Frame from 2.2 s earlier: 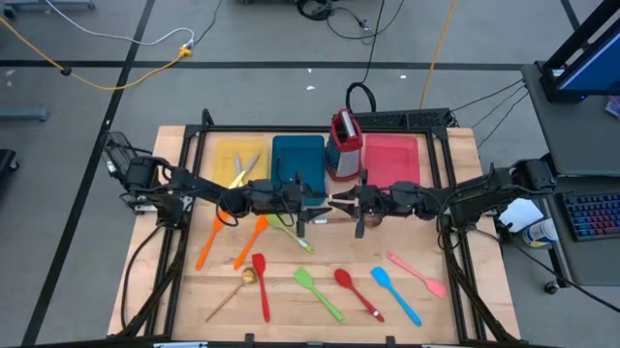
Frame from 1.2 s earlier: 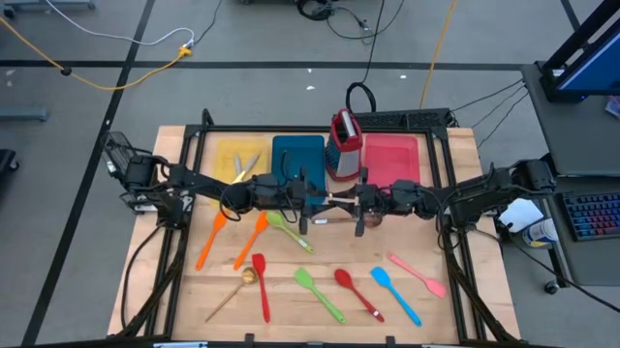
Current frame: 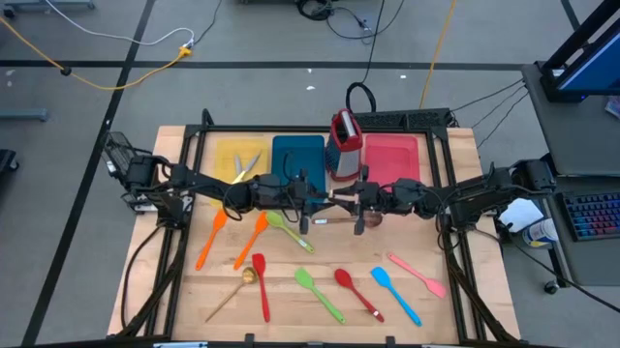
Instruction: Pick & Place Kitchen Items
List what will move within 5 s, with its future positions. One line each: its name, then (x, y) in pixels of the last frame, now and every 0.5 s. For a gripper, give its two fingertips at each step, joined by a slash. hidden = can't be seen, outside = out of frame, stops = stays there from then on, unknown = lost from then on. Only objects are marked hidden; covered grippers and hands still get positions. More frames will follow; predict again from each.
cream-handled knife: (328, 199) (317, 194) (286, 180) (253, 164) (243, 165) (241, 168) stops
robot's left gripper: (335, 197)/(335, 203) (326, 192)/(327, 198) (286, 176)/(289, 181) (244, 172)/(248, 175) (227, 184)/(232, 187) (230, 185)/(234, 188) (228, 182)/(232, 185) (228, 178)/(234, 181) (228, 177)/(233, 181) (228, 176)/(233, 180) (229, 169)/(237, 177)
robot's right gripper: (329, 196)/(330, 190) (331, 196)/(335, 185) (333, 204)/(336, 194) (333, 205)/(336, 194) (333, 205)/(336, 194) (333, 205)/(336, 194) (333, 205)/(336, 194) (333, 205)/(336, 194) (334, 207)/(336, 196) (334, 212)/(336, 199) (335, 213)/(337, 199)

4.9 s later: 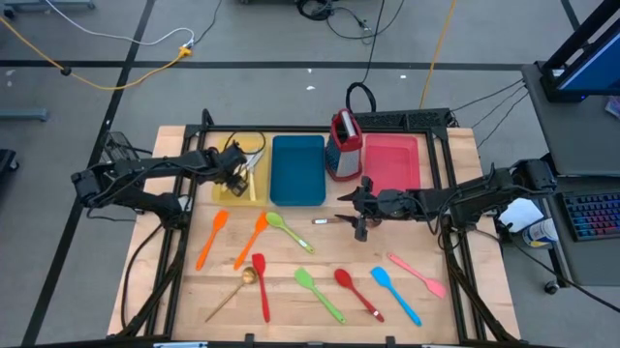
brown wooden spoon: (348, 220) (348, 220) (348, 220) (348, 220) (348, 220) (348, 220) (348, 220) (348, 221) (347, 220) (331, 208) (318, 177)
robot's left gripper: (228, 170)/(236, 178) (243, 162)/(249, 169) (266, 175)/(270, 182) (281, 189)/(283, 197) (282, 194)/(284, 202) stops
robot's right gripper: (335, 213)/(337, 199) (335, 213)/(337, 199) (335, 213)/(337, 199) (339, 215)/(341, 202) (342, 220)/(344, 207) (336, 223)/(338, 211) (337, 223)/(338, 214) (335, 219)/(335, 218) (334, 221)/(335, 219) (321, 199)/(322, 197) (311, 172)/(313, 169)

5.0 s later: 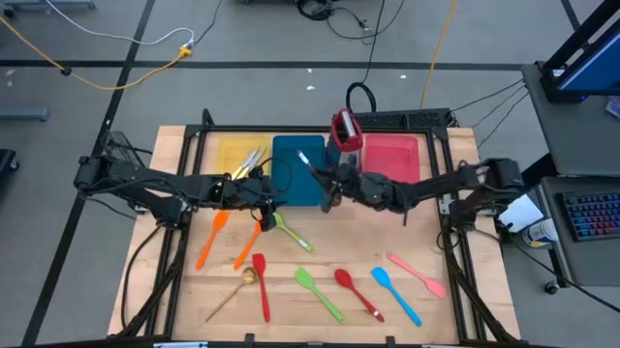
teal tray: (297, 170) (301, 171) (305, 172) (309, 173) (311, 174) (309, 174) (304, 175) stops
robot's left gripper: (286, 192)/(288, 200) (286, 192)/(288, 200) (286, 192)/(288, 201) (286, 192)/(288, 201) (286, 192)/(288, 201) (286, 192)/(288, 201) (284, 210)/(285, 219) (285, 226)/(285, 235) (295, 233)/(293, 244) (293, 229)/(292, 239) (292, 237)/(292, 239)
robot's right gripper: (311, 172)/(313, 169) (296, 158)/(298, 156) (300, 159)/(302, 157) (305, 169)/(307, 167) (307, 172)/(309, 170) (301, 172)/(304, 169) (293, 173)/(296, 169) (300, 189)/(301, 183) (310, 220)/(309, 208) (319, 230)/(319, 217) (322, 230)/(322, 218)

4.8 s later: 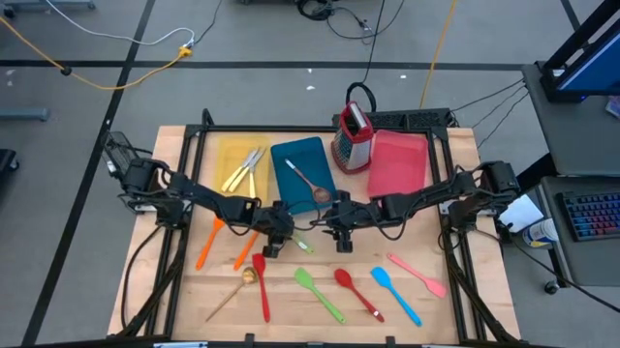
light green spoon: (289, 234) (288, 233) (287, 228) (287, 208) (290, 207) (291, 207) (292, 208) (296, 200) (301, 188) (307, 177) (305, 180)
robot's left gripper: (292, 233)/(291, 239) (293, 248)/(292, 251) (289, 227)/(288, 230) (287, 205)/(287, 208) (292, 205)/(292, 208) (293, 206)/(293, 210) (295, 206)/(294, 209) (296, 204)/(296, 209) (295, 200)/(295, 205) stops
robot's right gripper: (322, 230)/(322, 218) (320, 230)/(320, 218) (329, 231)/(330, 220) (313, 214)/(315, 202) (306, 216)/(306, 204) (305, 214)/(305, 204) (305, 211)/(305, 206) (306, 212)/(306, 207) (317, 188)/(319, 184) (313, 180)/(315, 176) (311, 178)/(314, 174)

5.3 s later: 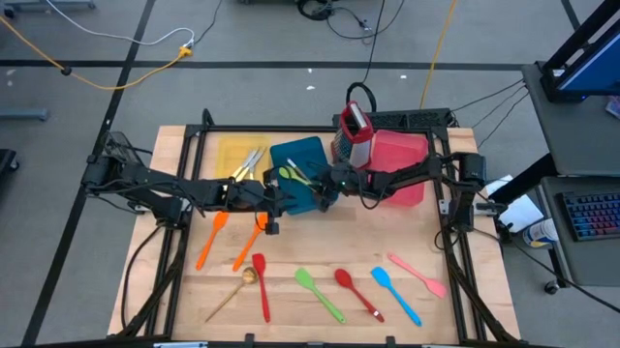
gold metal spoon: (232, 295) (232, 295) (232, 295) (232, 295) (232, 295) (232, 295) (232, 295) (234, 292) (244, 283) (257, 268) (275, 235)
robot's left gripper: (298, 198)/(298, 204) (288, 213)/(288, 218) (273, 246)/(272, 251) (254, 263)/(255, 268) (244, 274)/(246, 278) (230, 289)/(232, 293) (233, 288)/(236, 292) (235, 290)/(238, 294) (240, 283)/(240, 283) (258, 254)/(258, 255) (278, 212)/(277, 213)
robot's right gripper: (308, 183)/(310, 178) (304, 192)/(307, 182) (303, 214)/(304, 203) (303, 218)/(304, 206) (303, 218)/(304, 206) (304, 218)/(304, 206) (304, 218)/(304, 206) (304, 218)/(304, 206) (304, 218)/(304, 206) (311, 221)/(311, 209) (331, 224)/(332, 212)

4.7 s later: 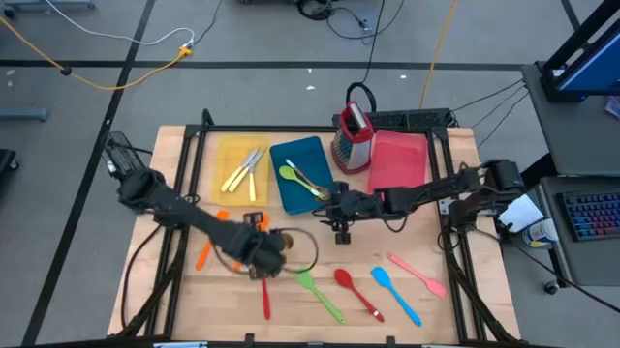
brown wooden spoon: (308, 180) (308, 180) (308, 179) (308, 178) (309, 178) (309, 177) (310, 177) (310, 177) (310, 173) (309, 168) (309, 167)
light green spoon: (303, 184) (303, 184) (303, 183) (303, 182) (303, 182) (303, 181) (303, 181) (303, 181) (303, 177) (302, 171) (300, 169)
gold metal spoon: (264, 258) (283, 219) (297, 185) (293, 175) (293, 174) (293, 172) (293, 172) (293, 172) (295, 167) (299, 159) (299, 159)
teal tray: (303, 175) (303, 175) (303, 175) (304, 173) (304, 173) (304, 173) (304, 173) (304, 173) (304, 169) (303, 163) (301, 161)
robot's left gripper: (265, 241)/(265, 242) (283, 196)/(283, 196) (300, 173)/(300, 173) (301, 167)/(300, 168) (304, 162)/(299, 166) (298, 158)/(297, 162) (283, 178)/(283, 179) (298, 211)/(298, 211) (293, 207)/(293, 207) (283, 193)/(283, 194) (283, 194)/(283, 195)
robot's right gripper: (319, 220)/(320, 209) (337, 230)/(338, 220) (333, 238)/(334, 228) (335, 239)/(337, 230) (334, 222)/(339, 213) (340, 197)/(345, 192) (339, 190)/(340, 189) (328, 189)/(328, 189) (326, 188)/(326, 188) (325, 187)/(325, 187) (317, 199)/(317, 199)

